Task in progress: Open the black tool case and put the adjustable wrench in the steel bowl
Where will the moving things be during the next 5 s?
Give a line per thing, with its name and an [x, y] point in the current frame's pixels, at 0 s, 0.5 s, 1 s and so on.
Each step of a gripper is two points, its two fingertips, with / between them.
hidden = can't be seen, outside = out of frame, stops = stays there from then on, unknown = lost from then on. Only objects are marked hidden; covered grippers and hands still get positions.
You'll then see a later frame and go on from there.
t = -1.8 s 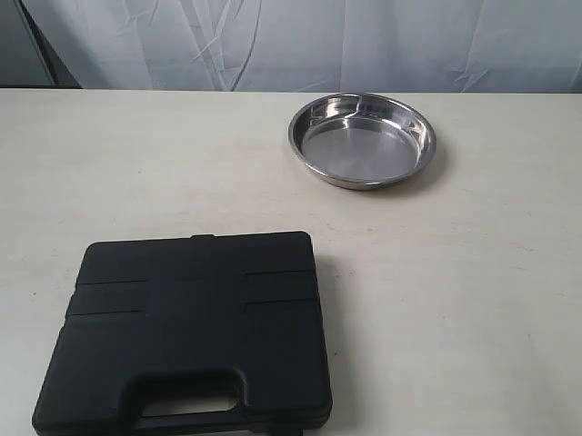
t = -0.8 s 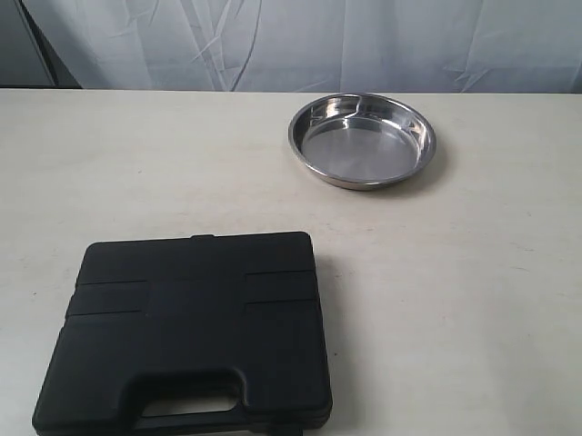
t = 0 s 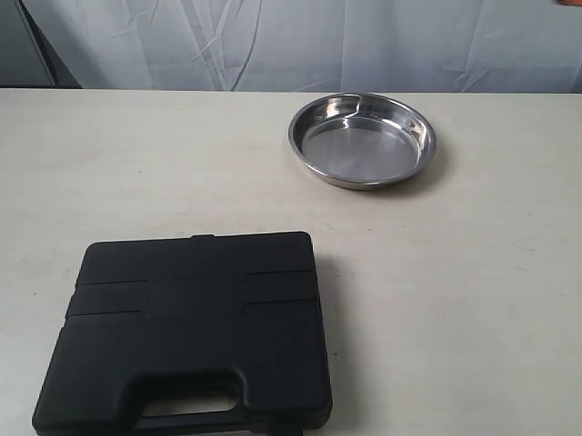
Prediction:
robot's right gripper: outside [269, 207]/[276, 164] [187, 406]/[179, 348] outside/[156, 395] outside/[159, 404] outside/[151, 399] outside/[151, 402] outside/[157, 411] outside/[157, 414] outside/[161, 426] outside/[166, 420]

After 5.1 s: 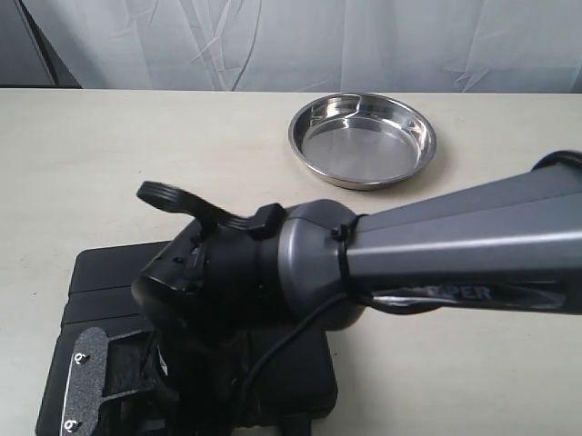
black tool case: [187, 333] [179, 322] [178, 305] [176, 293] [173, 273] [166, 254] [163, 226] [165, 215] [167, 234] stops
adjustable wrench with black handle: hidden hidden hidden hidden [196, 280] [188, 284] [184, 277] [183, 273] stops
round steel bowl: [362, 141] [362, 141] [362, 141] [362, 141] hidden hidden [362, 141] [362, 141] [387, 136] stops
robot's right gripper: outside/[167, 416] [152, 410]/[152, 387] [148, 356]/[149, 333] [144, 319]/[144, 297] [123, 224]/[124, 208] [106, 178]/[107, 163] [141, 59]/[141, 59] [143, 71]/[156, 29] [162, 11]/outside [193, 94]/[194, 93] [150, 211]/[163, 174]

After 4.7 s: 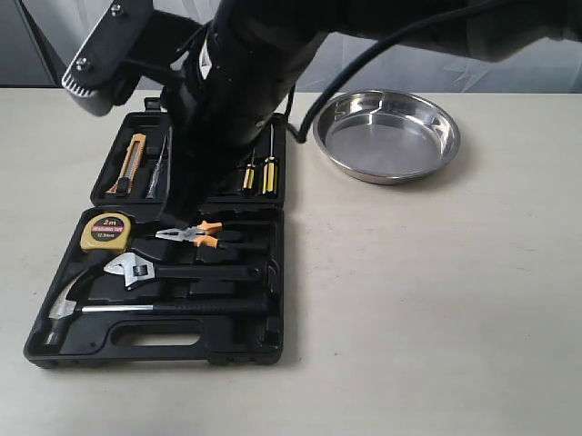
robot's right gripper: [167, 153]/[167, 153] [155, 240]/[168, 191] [137, 266]/[146, 219] [56, 32]/[56, 32] [223, 66]/[223, 66] [211, 214]/[211, 214] [79, 234]/[79, 234] [64, 160]/[64, 160] [151, 193]/[151, 193] [160, 264]/[172, 229] [140, 275]/[149, 237]

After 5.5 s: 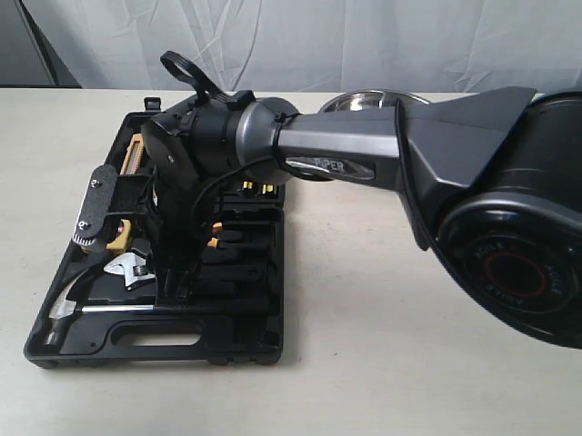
adjustable wrench with black handle: [181, 272] [181, 272] [178, 263] [172, 247] [167, 232] [265, 148] [356, 102] [385, 102] [381, 133] [378, 144] [378, 144]
robot's right gripper: [142, 276]/[150, 237] [148, 284]/[153, 260] [145, 278]/[150, 257] [136, 259]/[140, 238] [127, 241]/[132, 220] [215, 145]/[225, 130] [326, 91]/[339, 81] [356, 90]/[371, 83] [349, 86]/[374, 74] [367, 46]/[367, 45] [441, 47]/[441, 47]

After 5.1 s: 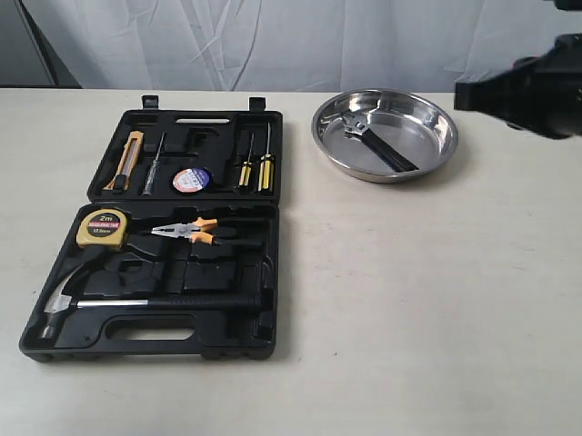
robot's right gripper: [473, 70]/[474, 70] [554, 35]/[554, 36] outside outside outside stops

